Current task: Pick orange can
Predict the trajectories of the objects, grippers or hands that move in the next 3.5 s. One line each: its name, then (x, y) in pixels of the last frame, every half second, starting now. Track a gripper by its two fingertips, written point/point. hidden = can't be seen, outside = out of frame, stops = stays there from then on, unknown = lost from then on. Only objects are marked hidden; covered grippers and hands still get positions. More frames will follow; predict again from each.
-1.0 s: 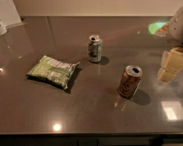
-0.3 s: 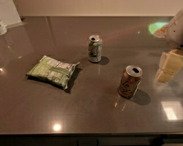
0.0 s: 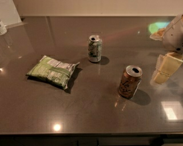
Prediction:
orange LaCroix can: (130, 82) (130, 82) (130, 82) (130, 82) (129, 82) (127, 77) (127, 64) (127, 56)
robot gripper: (150, 37)/(153, 85) (141, 47)/(145, 90) (136, 52)/(142, 94) (127, 64)/(132, 92) (123, 68)/(126, 87) (121, 64)/(124, 81) (121, 51)/(123, 68) (120, 42)/(123, 60)

